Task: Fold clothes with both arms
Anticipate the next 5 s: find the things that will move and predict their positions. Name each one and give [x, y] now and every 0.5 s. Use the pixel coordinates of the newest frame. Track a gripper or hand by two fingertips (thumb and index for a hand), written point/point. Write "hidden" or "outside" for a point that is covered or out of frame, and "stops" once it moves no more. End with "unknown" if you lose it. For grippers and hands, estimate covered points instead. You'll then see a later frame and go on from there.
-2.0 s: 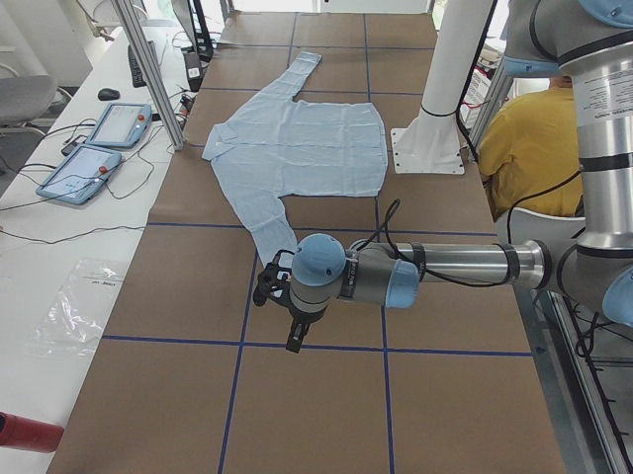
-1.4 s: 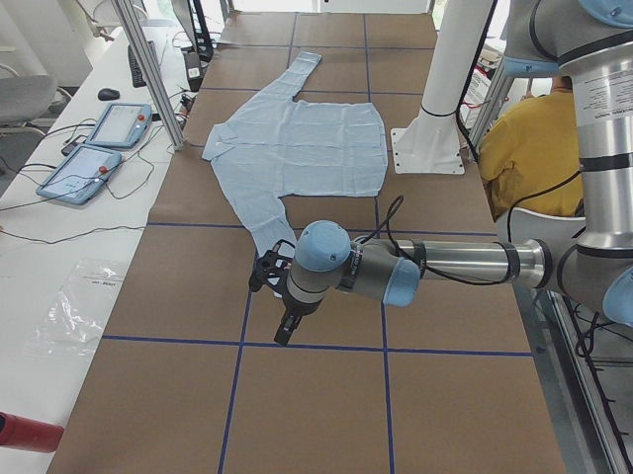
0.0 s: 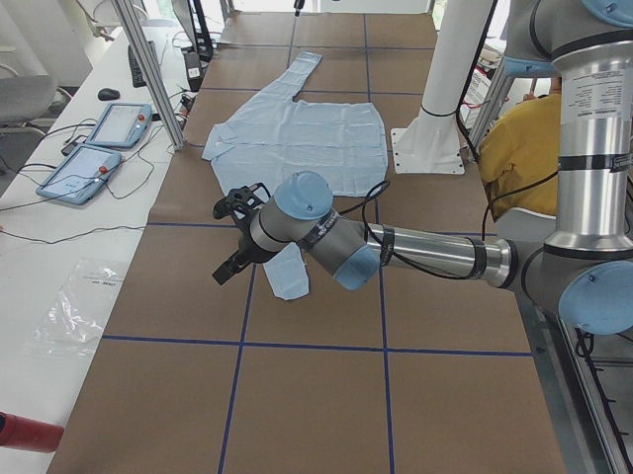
robot's right gripper: [296, 23]/[295, 16] [297, 48]/[296, 40] [301, 56]/[300, 49] [302, 58]/[301, 52] [300, 57]/[299, 54] [299, 56]/[299, 54] [299, 55]/[299, 55] [291, 53]/[291, 53] [271, 60]/[271, 60] [255, 89]/[255, 89] [249, 109]/[250, 109]

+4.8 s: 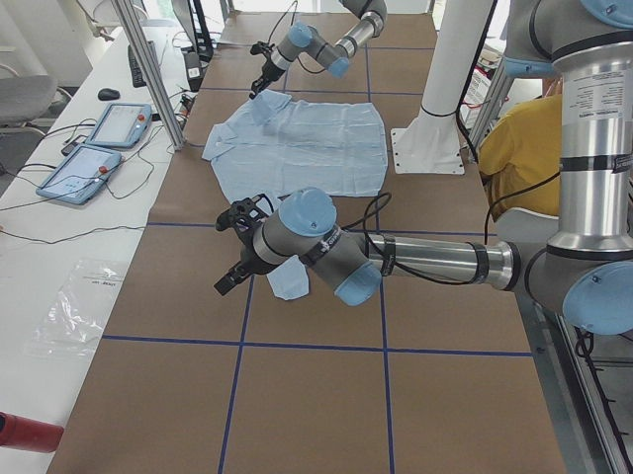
robot's left gripper: [222, 288]/[250, 265] [222, 289]/[250, 266] [222, 291]/[251, 267] [222, 296]/[249, 271] [222, 289]/[249, 264] [244, 285]/[262, 257] [260, 293]/[267, 267] [282, 284]/[283, 265] [299, 284]/[301, 265] [304, 292]/[307, 273] [304, 295]/[307, 277]
robot's right gripper: [251, 99]/[251, 99] [252, 123]/[252, 123] [260, 140]/[261, 139] [248, 134]/[256, 125] [242, 117]/[251, 107] [249, 65]/[253, 56] [263, 28]/[264, 20] [269, 23]/[269, 15] stops

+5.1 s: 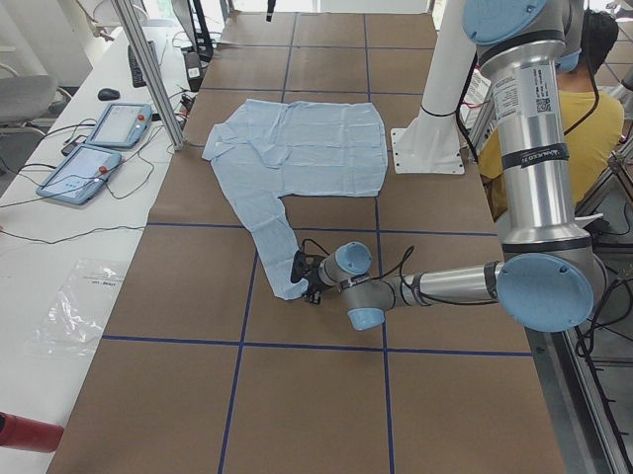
light blue long-sleeved shirt: [292, 162] [292, 162] [292, 160] [293, 158] [294, 156] [295, 154] [297, 152] stops
robot's left gripper: [304, 295]/[307, 278] [303, 295]/[305, 281] [303, 287]/[303, 287] [282, 259]/[282, 258] [249, 189]/[249, 189] [253, 130]/[253, 130] [280, 111]/[280, 111] [301, 112]/[301, 112] [306, 113]/[306, 112] [312, 114]/[315, 105] [303, 125]/[312, 108]
robot's right gripper: [269, 22]/[269, 15] [269, 22]/[269, 15] [269, 23]/[270, 15] [269, 22]/[270, 15] [270, 22]/[271, 15] [270, 23]/[271, 15] [270, 23]/[271, 15] [270, 23]/[271, 15] [270, 23]/[271, 15] [270, 23]/[271, 16] [277, 42]/[280, 34]

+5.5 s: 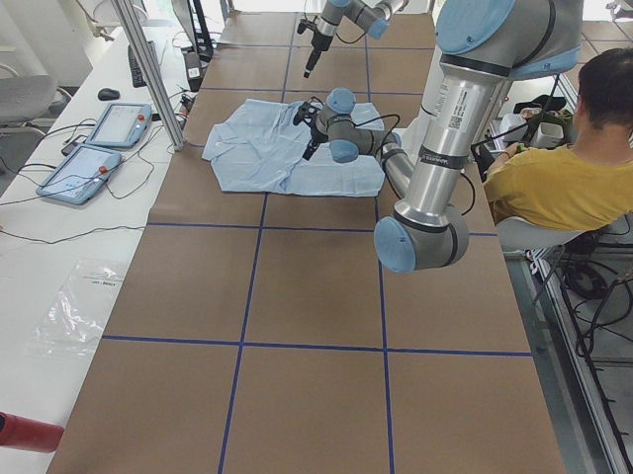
operator's left hand: [520, 150]/[522, 144] [511, 154]/[513, 148] [505, 150]/[507, 144] [500, 145]/[501, 139] [498, 144]/[499, 138] [504, 151]/[505, 145] [509, 158]/[511, 153] [515, 158]/[518, 153] [520, 156]/[526, 152] stops
robot's left gripper: [305, 157]/[316, 140] [326, 188]/[332, 168] [351, 197]/[352, 178] [363, 196]/[364, 179] [370, 197]/[372, 182] [372, 196]/[373, 184] [370, 191]/[371, 190] [370, 190]/[370, 190] [370, 187]/[370, 187] [368, 185]/[368, 185] [366, 185]/[366, 184]
robot's right gripper: [305, 77]/[310, 70] [326, 90]/[331, 82] [327, 91]/[332, 83] [328, 91]/[332, 83] [328, 92]/[333, 84] [329, 93]/[333, 85] [329, 93]/[333, 85] [330, 94]/[334, 85] [339, 94]/[342, 86] [356, 102]/[357, 94] [366, 106]/[367, 101]

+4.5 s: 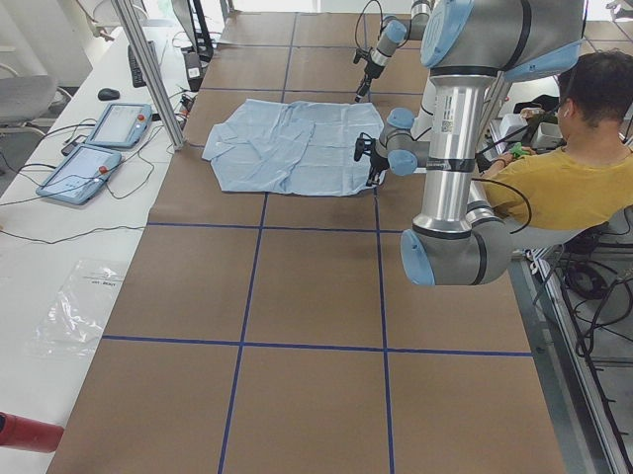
light blue long-sleeved shirt: [299, 149] [299, 149] [299, 149] [299, 149] [299, 149] [299, 149] [299, 149] [300, 148] [307, 145] [314, 142] [308, 142]
robot's left gripper: [368, 185]/[368, 185] [365, 185]/[365, 184] [365, 184]/[365, 184] [365, 184]/[365, 184] [366, 183]/[366, 182] [366, 183]/[366, 182] [366, 182]/[366, 182] [368, 172]/[368, 172] [392, 136]/[392, 136] [376, 123]/[376, 123] [326, 133]/[327, 133]
robot's right gripper: [356, 102]/[357, 94] [366, 106]/[367, 102] [369, 106]/[369, 103] [369, 107]/[369, 103] [369, 109]/[369, 105] [367, 108]/[367, 106] [367, 106]/[367, 106] [369, 98]/[369, 98] [388, 68]/[388, 68] [371, 60]/[371, 60] [327, 53]/[327, 53]

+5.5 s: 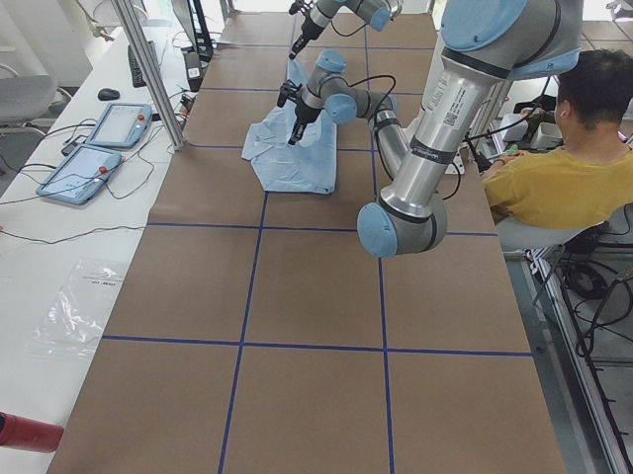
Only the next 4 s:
operator's left hand: [520, 157]/[527, 153] [520, 157]/[527, 152] [520, 157]/[527, 152] [520, 157]/[527, 152] [521, 156]/[528, 151] [536, 146]/[542, 138] [552, 135]/[556, 125] [564, 127]/[567, 115] [564, 128]/[567, 116]
robot's left gripper: [292, 143]/[292, 143] [274, 163]/[274, 163] [263, 174]/[263, 174] [261, 182]/[261, 182] [261, 179]/[264, 173] [279, 181]/[287, 164] [311, 189]/[317, 170] [320, 189]/[324, 176] [322, 185]/[322, 185]
robot's right gripper: [292, 58]/[292, 58] [276, 77]/[277, 77] [272, 83]/[273, 83] [274, 88]/[274, 88] [272, 92]/[276, 87] [272, 93]/[279, 82] stops

